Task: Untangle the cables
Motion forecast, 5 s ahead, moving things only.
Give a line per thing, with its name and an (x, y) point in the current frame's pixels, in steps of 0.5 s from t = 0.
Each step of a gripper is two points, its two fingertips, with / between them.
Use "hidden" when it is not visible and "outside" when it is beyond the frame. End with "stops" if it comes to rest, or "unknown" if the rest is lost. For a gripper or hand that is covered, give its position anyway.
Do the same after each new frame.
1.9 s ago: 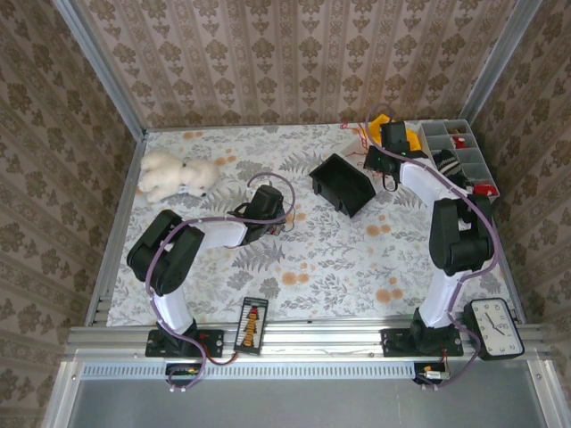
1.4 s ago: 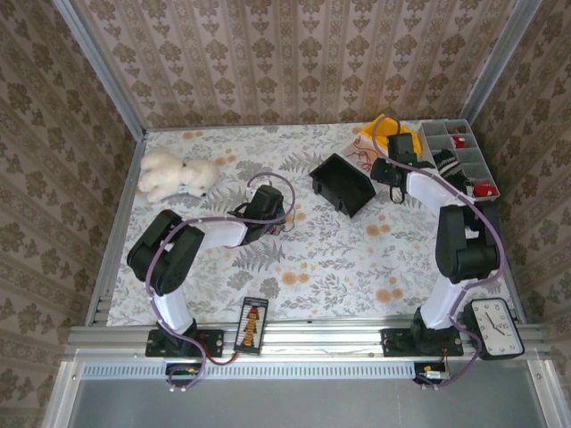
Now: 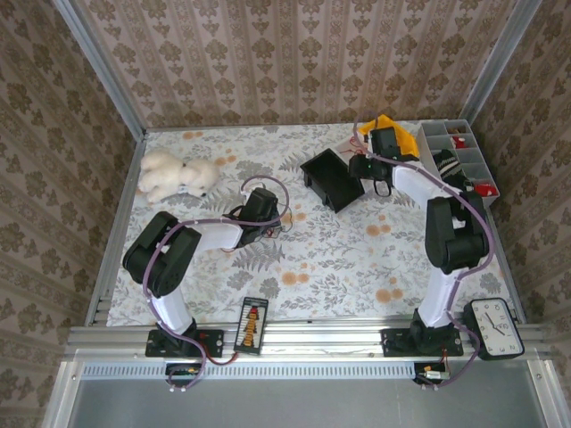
black bin: (332, 180) (318, 181) (296, 189) stops
white bin: (360, 160) (350, 165) (332, 177) stops
yellow bin: (389, 141) (381, 149) (367, 163) stops
orange cable: (389, 141) (381, 149) (366, 163) stops
red cable: (359, 156) (350, 162) (333, 175) stops
red cable: (255, 236) (255, 237) (250, 238) (247, 237) (249, 234) (249, 232) (245, 229) (239, 227) (226, 222) (241, 226) (278, 238)
black cable: (276, 224) (275, 224) (269, 225) (264, 224) (264, 223) (263, 222) (257, 221) (248, 223) (233, 220) (247, 223) (285, 234)
black cable: (273, 228) (272, 229) (267, 230) (264, 229) (264, 229) (264, 227) (258, 225) (252, 226) (234, 223) (248, 226) (287, 237)
robot's left gripper: (268, 212)/(269, 212) (268, 212)/(268, 212) (261, 212)/(261, 212) (240, 215)/(256, 209) (229, 243)/(248, 240) (234, 251)/(241, 251) (233, 242)/(233, 242) (227, 235)/(227, 235) (209, 220)/(209, 220) (235, 220)/(235, 220) (279, 238)/(279, 238)
robot's right gripper: (353, 168)/(365, 169) (336, 180)/(347, 181) (310, 197)/(324, 197) (277, 231)/(288, 224) (281, 225)/(293, 219) (283, 222)/(295, 217) (255, 222)/(266, 217) (260, 237)/(261, 237) (289, 240)/(289, 240) (321, 235)/(328, 234) (295, 214)/(307, 211)

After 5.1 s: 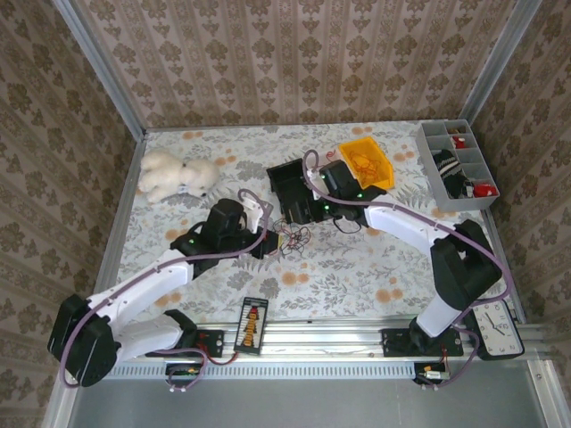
red cable: (285, 241) (287, 246) (242, 226) (217, 189) (248, 163) (302, 167) (329, 180) (335, 184) stops
black cable: (293, 236) (295, 242) (307, 240) (323, 236) (334, 235) (342, 235) (346, 235) stops
black cable: (295, 239) (298, 244) (312, 243) (328, 240) (339, 240) (346, 240) (349, 240) stops
robot's left gripper: (280, 239)/(280, 239) (280, 247)/(280, 247) (262, 232)/(262, 232) (186, 211)/(186, 211) (240, 165)/(240, 165) (306, 167)/(306, 167) (330, 169)/(331, 169) (337, 176)/(337, 176) (324, 174)/(343, 172) (307, 176)/(327, 180) (335, 209)/(347, 222)
robot's right gripper: (292, 215)/(306, 211) (279, 240)/(292, 234) (296, 243)/(296, 243) (340, 234)/(340, 234) (341, 234)/(341, 234) (353, 233)/(353, 233) (352, 230)/(352, 230) stops

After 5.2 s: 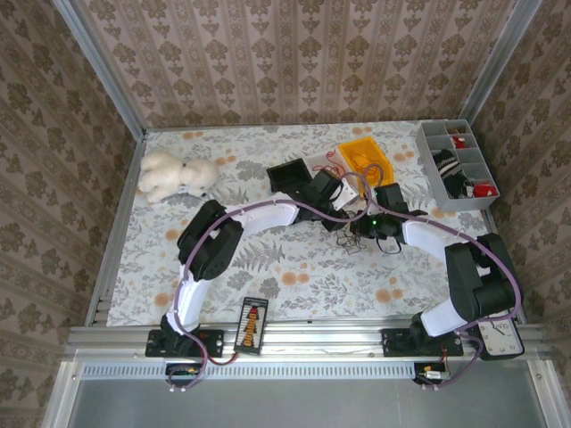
red cable: (333, 184) (333, 184) (333, 184) (333, 184) (333, 184) (333, 184) (333, 184) (333, 184) (333, 184) (329, 182) (321, 178)
black cable: (348, 235) (345, 226) (334, 211) (321, 198) (309, 193) (303, 201) (291, 208) (268, 213) (255, 218) stops
black cable: (352, 239) (353, 237) (359, 233) (367, 231) (376, 231) (384, 234) (389, 235) (392, 236) (394, 235) (372, 221) (319, 195)
robot's left gripper: (339, 214)/(344, 220) (337, 207)/(337, 207) (313, 191)/(314, 191) (258, 152)/(258, 152) (248, 150)/(248, 150) (214, 156)/(214, 156) (189, 168)/(190, 168) (197, 165)/(197, 165) (214, 176)/(214, 175) (216, 186)/(216, 186) (215, 190)/(216, 190)
robot's right gripper: (351, 227)/(352, 227) (352, 230)/(359, 231) (366, 233)/(367, 233) (377, 233)/(382, 237) (382, 234)/(386, 238) (391, 234)/(398, 241) (407, 240)/(415, 249) (404, 238)/(413, 248) (392, 233)/(402, 240) (383, 230)/(383, 230) (305, 173)/(310, 174)

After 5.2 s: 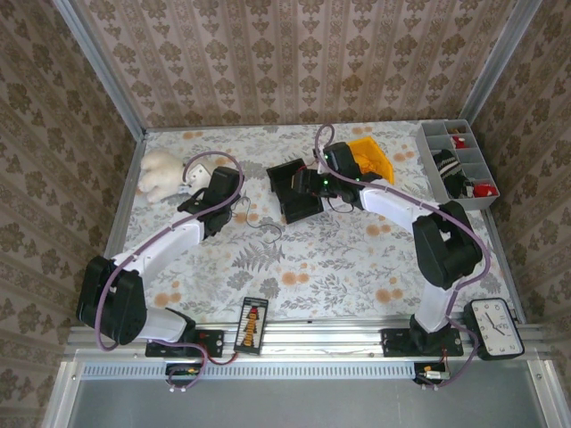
red cable: (318, 177) (314, 184) (315, 186) (316, 186) (317, 185) (318, 185) (318, 187) (318, 189) (318, 189) (318, 187) (318, 184)
black cable: (256, 221) (256, 223) (257, 226) (264, 205) (271, 184) (278, 162) (288, 175) (295, 185) (295, 186) (297, 184) (297, 182)
robot's left gripper: (216, 192)/(216, 191) (225, 199)/(226, 199) (238, 213)/(249, 210) (246, 215)/(253, 213) (253, 184)/(254, 184) (266, 142)/(266, 142) (293, 172)/(293, 172) (282, 167)/(307, 169) (245, 180)/(269, 172) (236, 195)/(258, 184) (234, 198)/(256, 187)
robot's right gripper: (294, 183)/(306, 185) (297, 188)/(310, 189) (303, 199)/(315, 199) (303, 199)/(316, 199) (317, 201)/(329, 203) (329, 197)/(341, 200) (332, 199)/(344, 203) (335, 199)/(347, 202) (324, 196)/(336, 200) (323, 189)/(333, 192) (324, 183)/(325, 183)

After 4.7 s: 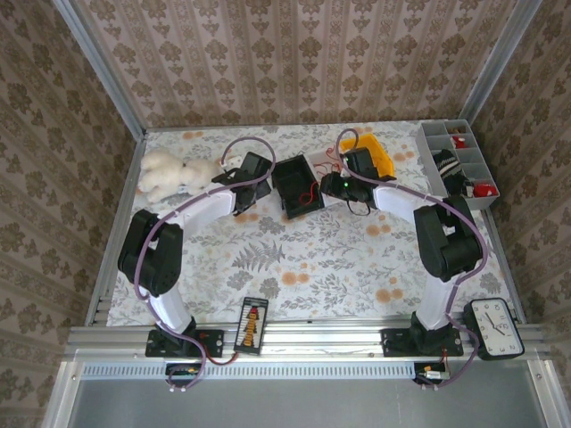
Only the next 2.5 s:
robot's left gripper: (235, 196)/(257, 185) (233, 198)/(256, 188) (240, 193)/(262, 184) (172, 197)/(203, 185) (155, 206)/(186, 199) (161, 210)/(192, 206)
robot's right gripper: (324, 186)/(331, 188) (326, 184)/(326, 184) (329, 185)/(331, 186) (387, 179)/(406, 184) (388, 201)/(419, 204) (382, 195)/(413, 195)

